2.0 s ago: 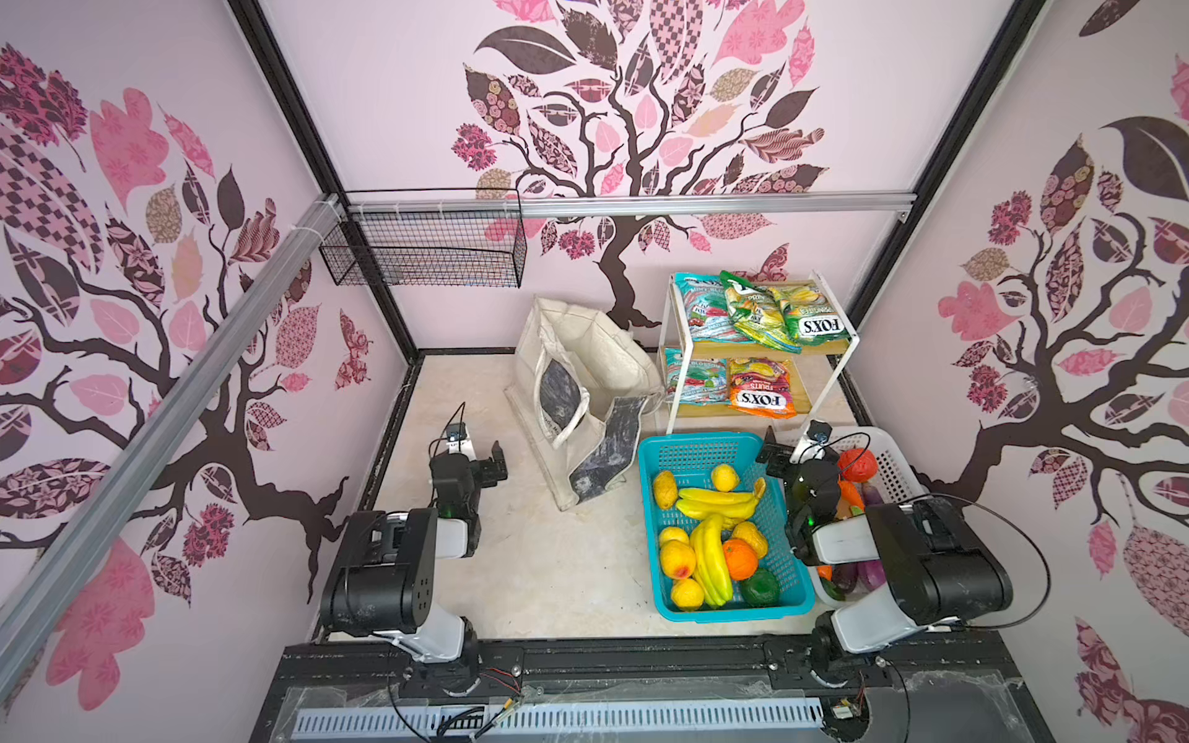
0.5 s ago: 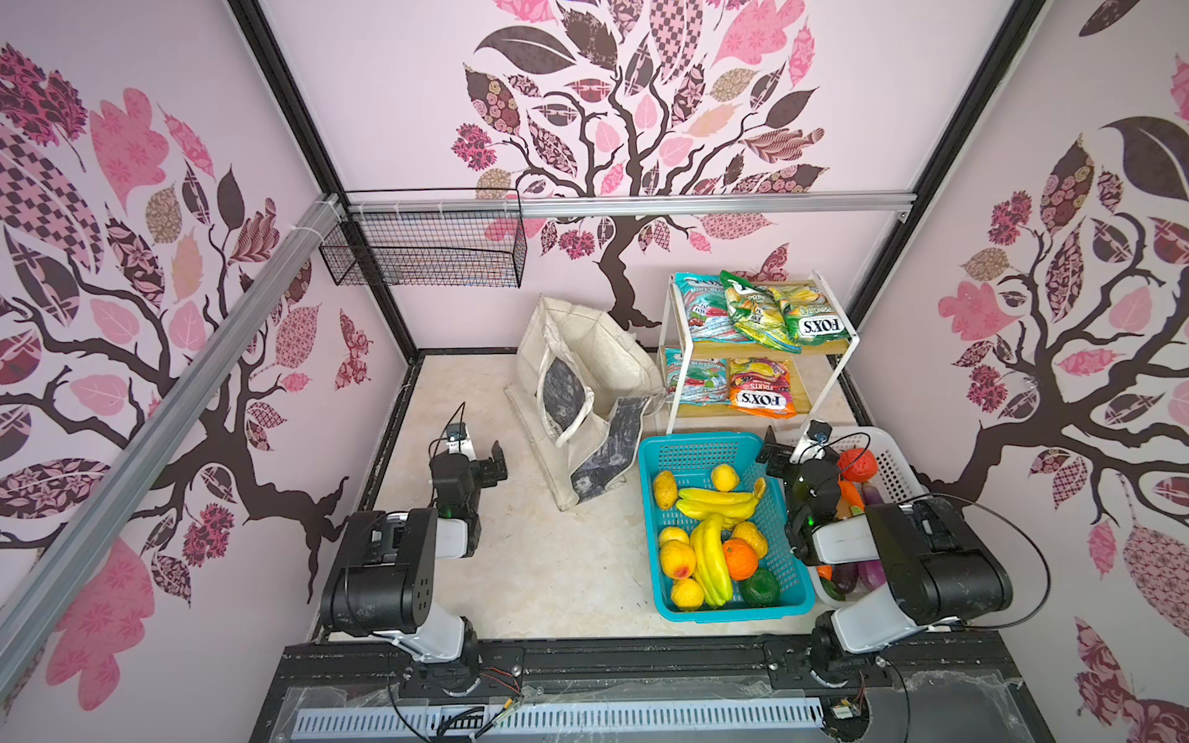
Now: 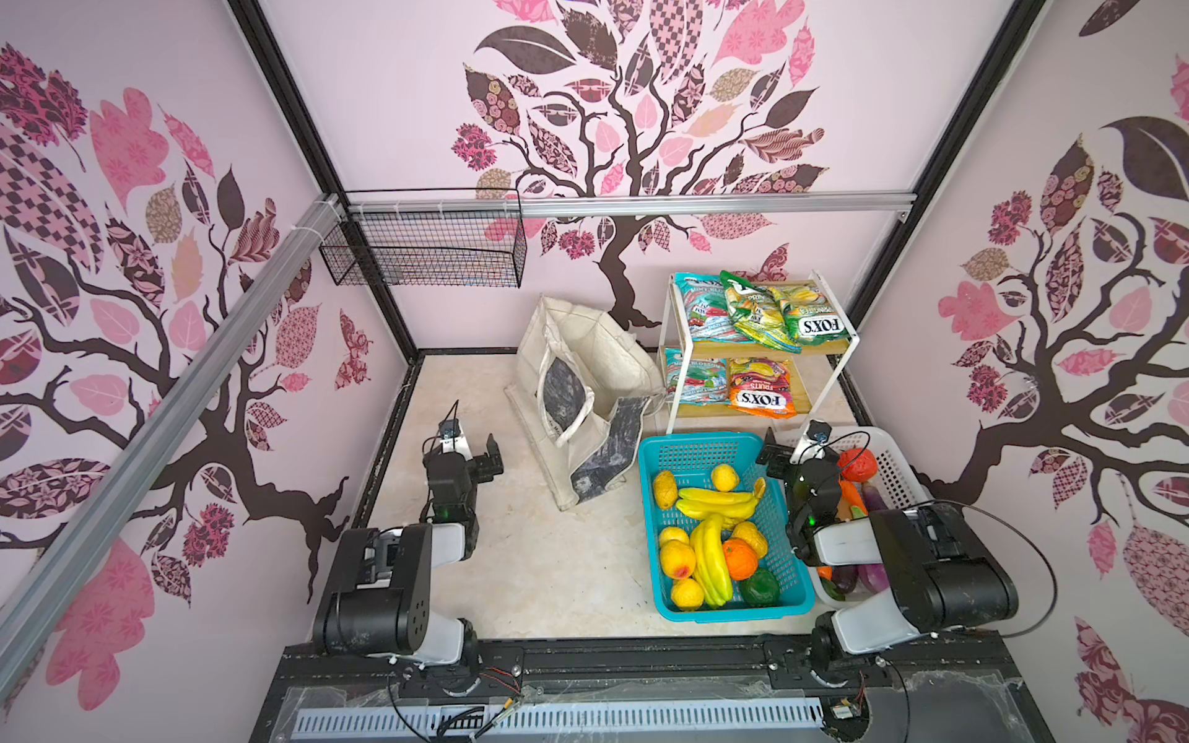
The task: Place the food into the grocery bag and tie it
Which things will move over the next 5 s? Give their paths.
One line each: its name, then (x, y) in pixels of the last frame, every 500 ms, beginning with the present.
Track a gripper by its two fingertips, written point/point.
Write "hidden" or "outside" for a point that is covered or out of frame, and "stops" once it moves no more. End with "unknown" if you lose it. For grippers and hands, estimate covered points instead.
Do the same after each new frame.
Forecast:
cream canvas tote bag: (583, 399) (583, 399) (583, 399) (583, 399) (583, 399) (585, 402) (573, 429) (562, 455) (560, 460) (543, 461) (541, 463)
robot's left gripper: (445, 443)/(489, 436) (436, 437)/(478, 421) (436, 442)/(466, 419) (456, 431)/(489, 405) (528, 403)/(576, 391) (563, 392)/(580, 391) (534, 402)/(536, 401) (519, 463)/(528, 460) (511, 444)/(531, 440) (481, 445)/(482, 444) (489, 452)/(490, 452)
robot's right gripper: (770, 430)/(816, 439) (783, 406)/(832, 415) (772, 419)/(810, 421) (748, 424)/(781, 425) (702, 437)/(737, 433) (707, 434)/(744, 432) (695, 443)/(728, 440) (650, 464)/(682, 457) (636, 466)/(670, 463) (624, 456)/(656, 457) (594, 454)/(621, 455)

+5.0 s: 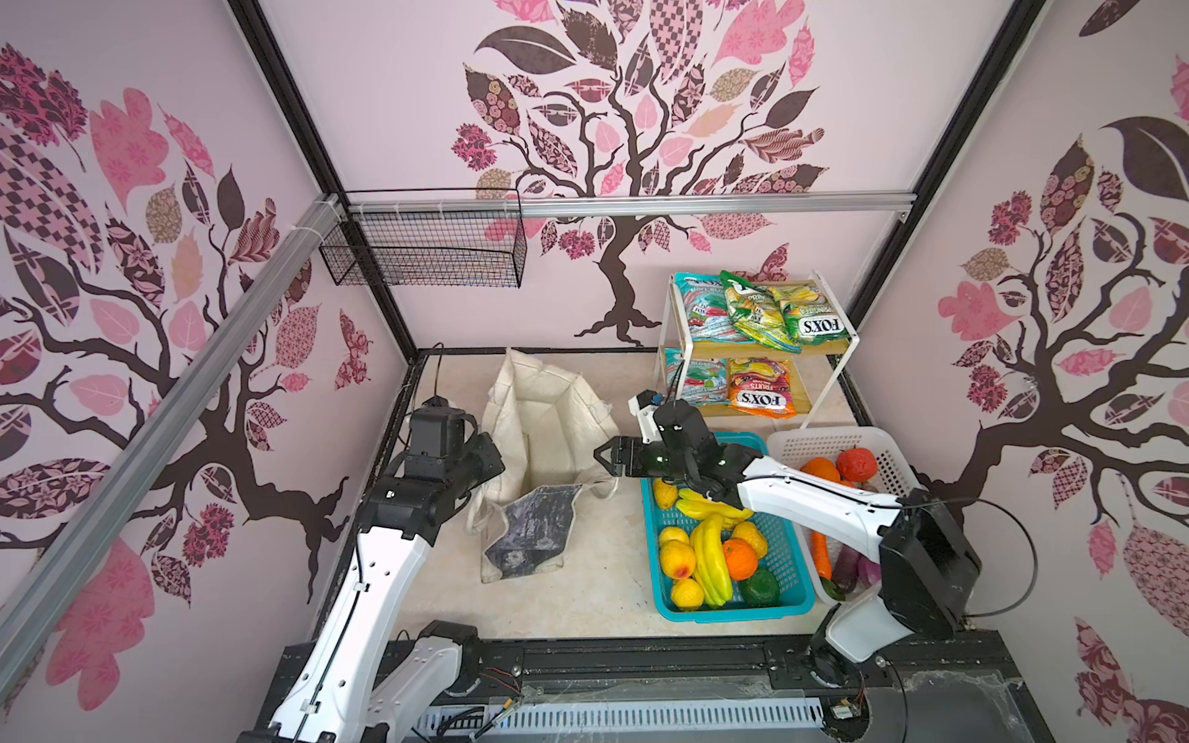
cream canvas tote bag: (541, 463) (537, 466) (537, 466) (537, 466) (545, 464) (560, 462) stops
robot's left gripper: (489, 452)/(490, 452) (486, 455)/(487, 454) (485, 457)/(486, 456) (485, 457)/(486, 456) (477, 457)/(478, 456) (459, 456)/(460, 456) (474, 454)/(503, 443) (491, 443)/(492, 443) (468, 449)/(469, 449) (476, 455)/(477, 455) (474, 459)/(474, 459)
robot's right gripper: (594, 454)/(622, 455) (592, 454)/(622, 456) (588, 460)/(609, 461) (585, 466)/(600, 468) (616, 448)/(617, 448) (653, 441)/(654, 441) (657, 448)/(659, 448) (654, 444)/(655, 444) (660, 445)/(662, 445) (654, 447)/(663, 446) (653, 441)/(694, 437)

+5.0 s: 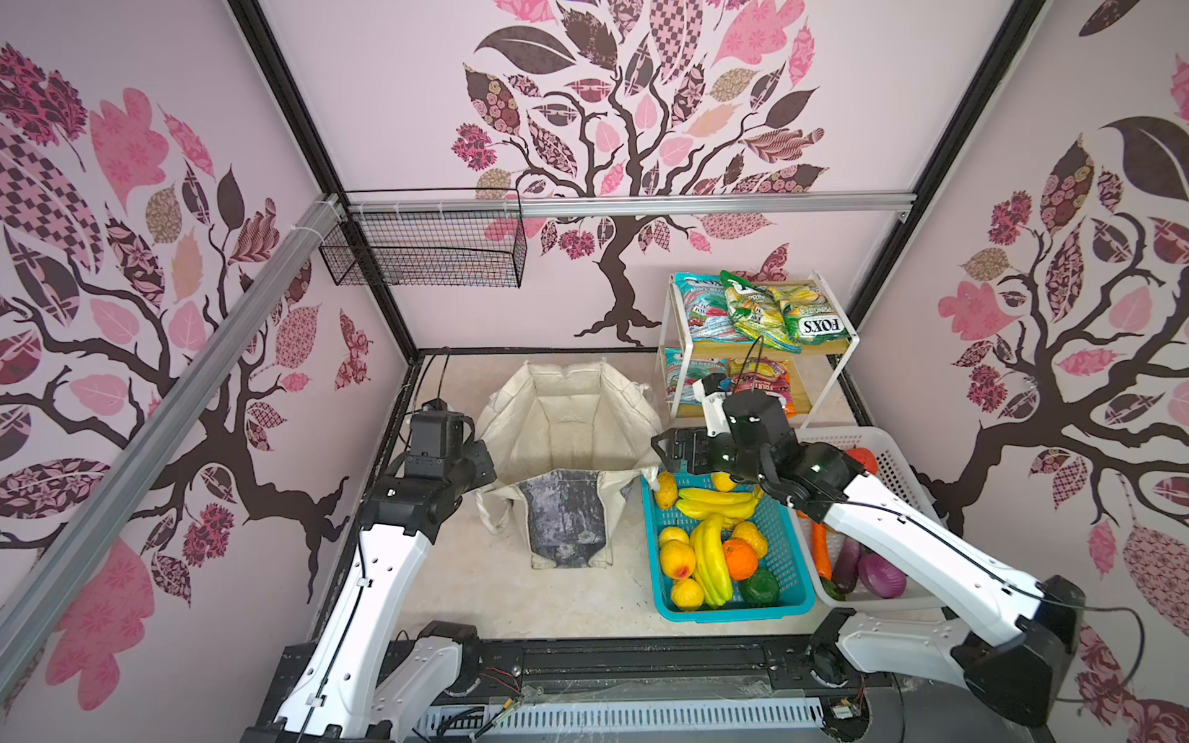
yellow banana bunch: (711, 559) (711, 559) (711, 559) (711, 559) (712, 560) (715, 557) (719, 547) (730, 500) (676, 438) (591, 409) (571, 444)
robot's right gripper: (653, 441)/(694, 437) (704, 473)/(747, 469) (709, 488)/(753, 487) (695, 524)/(731, 521) (685, 529)/(716, 527) (690, 532)/(705, 532) (697, 523)/(712, 523) (715, 476)/(731, 475) (656, 418)/(672, 413) (566, 392)/(583, 387) (543, 448)/(559, 441)

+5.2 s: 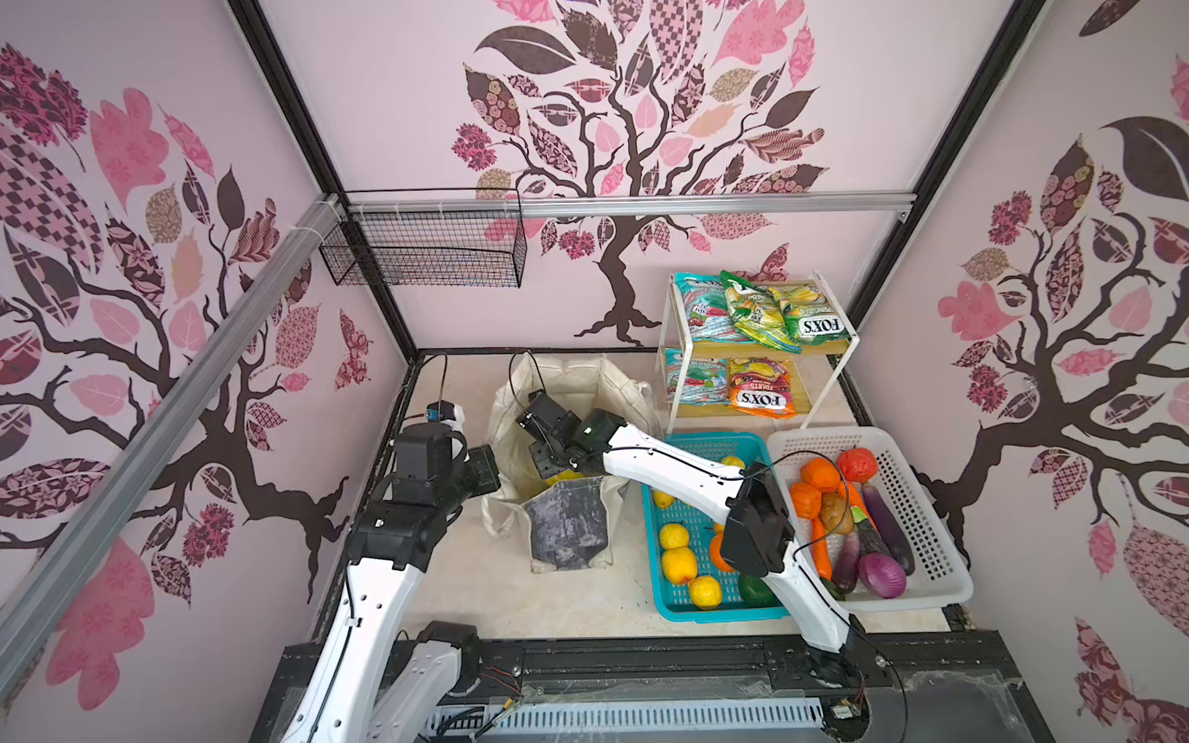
orange: (728, 552) (728, 552) (728, 552) (728, 552) (728, 552) (728, 552) (728, 552) (728, 552) (726, 552) (722, 534) (705, 486)
robot's right gripper: (544, 454)/(560, 446) (552, 458)/(571, 452) (532, 465)/(573, 453) (527, 451)/(572, 438) (594, 455)/(638, 438) (691, 490)/(735, 487) (704, 523)/(751, 524) (706, 544)/(748, 544) (702, 553)/(737, 553) (705, 546)/(733, 545) (691, 482)/(719, 479)

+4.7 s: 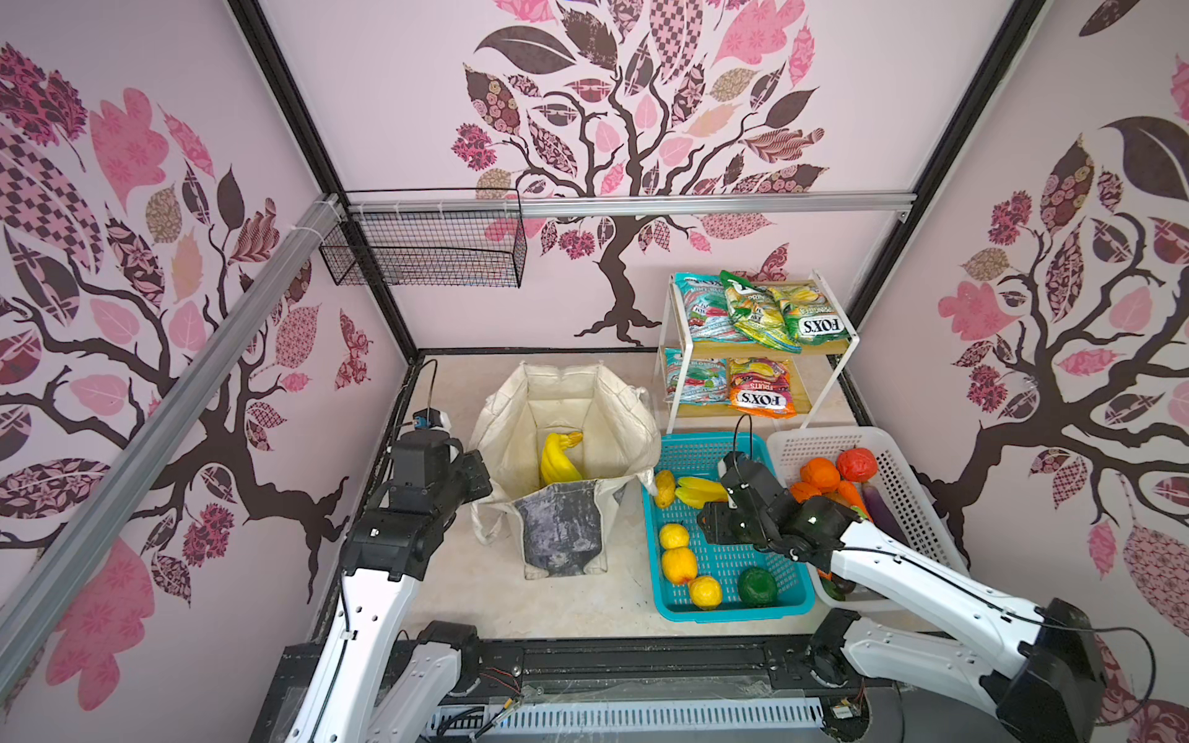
orange: (719, 524) (696, 461) (626, 455) (582, 453) hidden hidden hidden hidden hidden hidden hidden
robot's right gripper: (699, 520)/(727, 519) (673, 461)/(701, 455) (590, 443)/(616, 431) (552, 487)/(575, 472) (566, 514)/(586, 496) (569, 522)/(589, 504) (572, 527)/(598, 504) (566, 523)/(601, 495) (561, 478)/(602, 454) (637, 463)/(679, 448) (694, 522)/(737, 512)

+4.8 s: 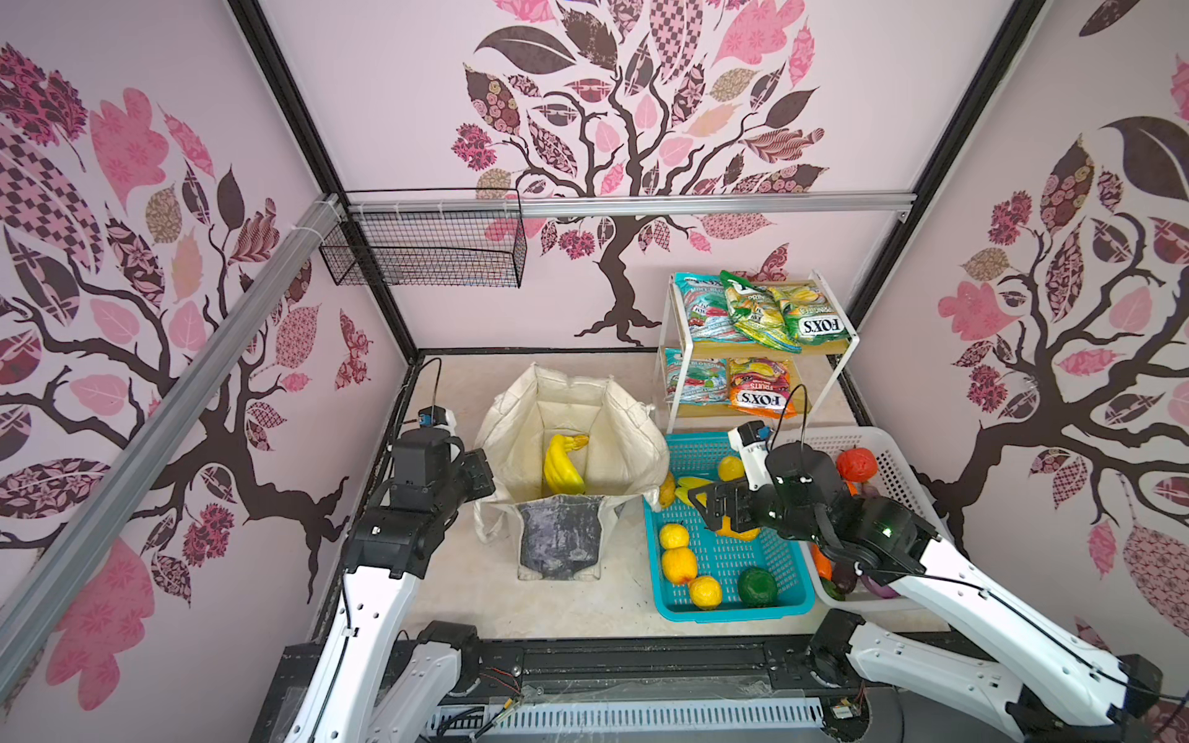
yellow-red peach: (678, 565) (678, 565) (678, 565) (681, 565) (688, 562) (696, 550) (699, 518) (689, 474) (595, 460) hidden hidden
robot's right gripper: (689, 493)/(733, 483) (687, 546)/(728, 537) (674, 553)/(709, 545) (670, 566)/(701, 557) (677, 565)/(706, 556) (683, 555)/(708, 548) (686, 521)/(712, 514) (672, 464)/(700, 455) (575, 458)/(599, 444) (535, 493)/(558, 480) (536, 512)/(559, 500)

